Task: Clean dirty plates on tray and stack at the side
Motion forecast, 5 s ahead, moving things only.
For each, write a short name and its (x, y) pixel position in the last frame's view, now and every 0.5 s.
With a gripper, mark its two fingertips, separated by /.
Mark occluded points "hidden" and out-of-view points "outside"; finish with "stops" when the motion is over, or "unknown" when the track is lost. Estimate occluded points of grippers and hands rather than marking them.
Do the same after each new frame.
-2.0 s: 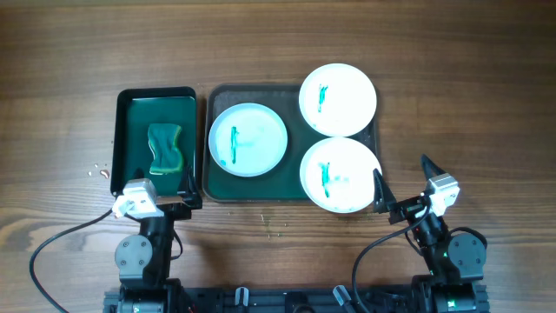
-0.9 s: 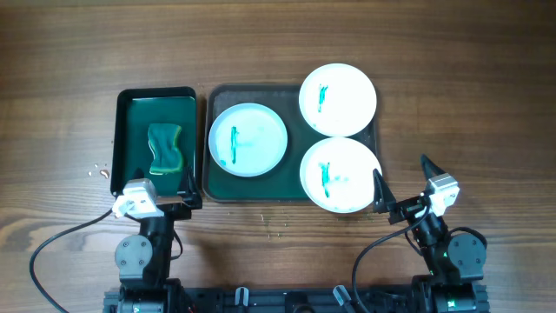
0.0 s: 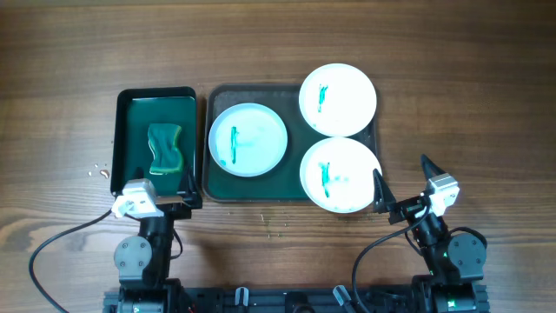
robot's left gripper: (141, 168)/(185, 164) (160, 165)/(202, 169) (168, 130)/(211, 134) (180, 123)/(219, 116) (156, 131)/(193, 119) (132, 147)/(175, 128) (137, 150)/(179, 132) (137, 150)/(180, 132) (142, 160)/(171, 146) (158, 155)/(175, 148) (166, 152)/(166, 152)
robot's right gripper: (376, 171)/(420, 157) (378, 168)/(421, 152) (366, 154)/(404, 138) (353, 121)/(388, 119) (322, 126)/(346, 126) (288, 119)/(303, 120) (281, 131)/(289, 132) (285, 138)/(285, 138) stops

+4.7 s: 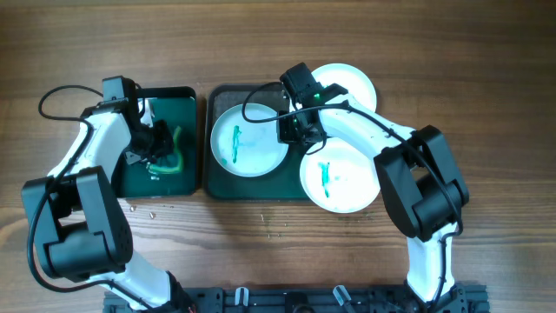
green sponge: (166, 152) (160, 137) (179, 120) (224, 138) (236, 147) (236, 149) (243, 145) (262, 142) (259, 142) (243, 137) (251, 154)
robot's left gripper: (162, 154)/(169, 151) (166, 154)/(166, 154) (172, 118)/(172, 118) (231, 134)/(231, 134) (253, 144)/(253, 144) (243, 150)/(243, 150) (243, 141)/(243, 141) (243, 140)/(243, 139) (280, 145)/(280, 145) (226, 133)/(226, 133) (257, 156)/(257, 156)

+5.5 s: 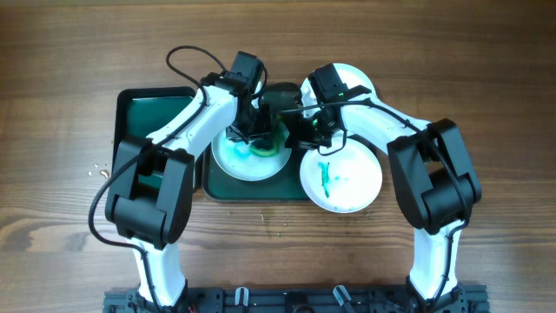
green sponge: (267, 139) (231, 146) (207, 116) (178, 115) (177, 115) (177, 115) (183, 113) (200, 110) (213, 109) stops
light blue plate: (251, 146) (251, 144) (257, 139) (261, 121) (261, 94) (268, 77) (273, 100) (300, 120) (356, 107) (383, 116) (410, 126)
robot's left gripper: (261, 136)/(261, 136) (228, 143)/(228, 143) (202, 110)/(202, 110) (173, 109)/(173, 109) (174, 109)/(174, 109) (174, 109)/(174, 109) (175, 108)/(175, 108) (203, 103)/(203, 103) (211, 101)/(212, 101) stops
robot's right gripper: (288, 146)/(288, 146) (288, 147)/(288, 147) (299, 145)/(299, 145) (304, 119)/(305, 119) (294, 91)/(294, 91) (295, 76)/(295, 76) (296, 94)/(296, 94) (318, 109)/(318, 109) (433, 113)/(434, 113) (451, 154)/(452, 154) (456, 146)/(464, 154)

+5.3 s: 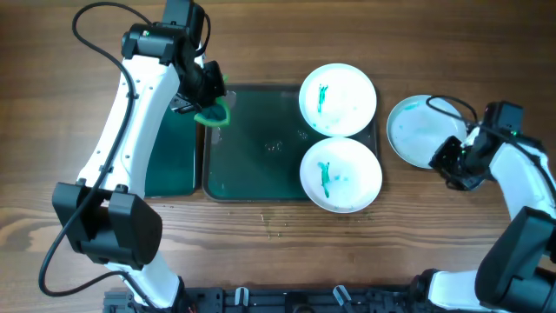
green sponge: (213, 109) (213, 109) (213, 109) (213, 109) (213, 108) (213, 107) (213, 106) (214, 105) (214, 104) (214, 104) (221, 123)
white plate: (341, 175) (341, 175) (341, 175) (340, 179) (334, 179) (305, 159) (267, 143) (249, 143) (244, 143) stops
robot's left gripper: (211, 102)/(211, 102) (211, 102)/(211, 101) (211, 101)/(211, 101) (211, 101)/(211, 101) (211, 101)/(211, 101) (212, 100)/(212, 100) (212, 99)/(212, 99) (212, 97)/(212, 97) (212, 97)/(212, 97) (212, 97)/(212, 97) (216, 117)/(216, 117)
robot's right gripper: (431, 164)/(441, 173) (383, 173)/(392, 175) (378, 186)/(384, 188) (378, 185)/(382, 186) (378, 193)/(378, 193) (330, 160)/(330, 160) (302, 147)/(302, 147) (285, 149)/(296, 151) (280, 144)/(290, 145) (277, 146)/(282, 147) (283, 148)/(283, 148)

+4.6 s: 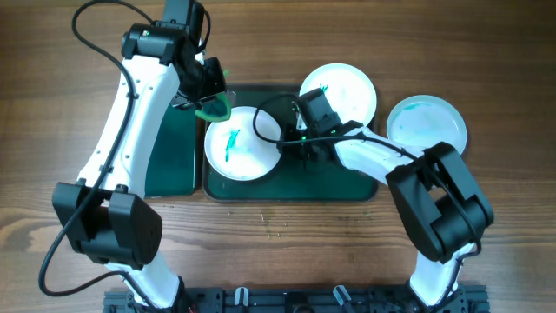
green sponge: (214, 104) (222, 128) (231, 151) (248, 156) (236, 159) (234, 160) (237, 161) (240, 163) (243, 158) (247, 153) (247, 150)
white plate: (243, 143) (246, 147) (249, 151) (249, 151) (251, 150) (252, 152) (254, 154) (255, 156) (255, 153) (255, 150) (255, 148)
robot's left gripper: (212, 97)/(212, 97) (219, 125)/(219, 125) (228, 151)/(228, 151) (261, 156)/(261, 156) (223, 159)/(223, 159) (270, 150)/(270, 150) (236, 136)/(236, 136) (244, 165)/(244, 165) (274, 155)/(274, 155) (255, 146)/(255, 146) (232, 147)/(232, 147)
robot's right gripper: (279, 147)/(280, 147) (283, 149)/(283, 149) (285, 151)/(285, 151) (286, 151)/(286, 151) (287, 152)/(288, 152) (293, 149)/(293, 150) stops

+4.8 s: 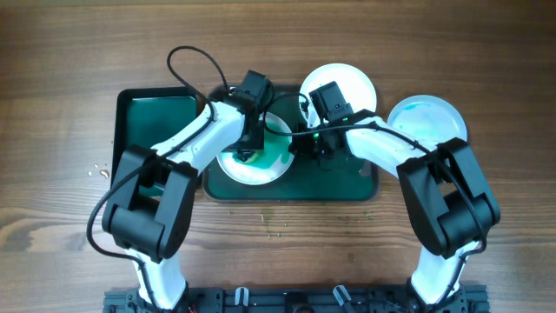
green sponge: (249, 150) (243, 150) (238, 145) (235, 117) (230, 112) (225, 107) (222, 103) (222, 104) (223, 105) (229, 106) (233, 107)
white plate: (255, 148) (255, 149) (255, 148) (262, 140) (277, 124) (292, 108) (300, 96) (300, 97) (307, 110) (345, 109) (368, 109)
robot's left gripper: (239, 146)/(239, 146) (227, 150)/(227, 150) (234, 145)/(234, 145) (226, 98)/(226, 98) (219, 97)/(219, 97) (219, 97)/(219, 97) (219, 97)/(219, 97) (219, 97)/(219, 97) (219, 97)/(219, 97) (222, 97)/(223, 97) (235, 100)/(235, 100)
robot's right gripper: (292, 150)/(292, 150) (292, 150)/(292, 150) (293, 151)/(293, 151) (303, 154)/(304, 154) (328, 133)/(329, 133) (339, 115)/(339, 115) (326, 101)/(327, 101) (327, 99)/(327, 99) (322, 119)/(322, 119) (339, 127)/(339, 127) (450, 131)/(450, 131)

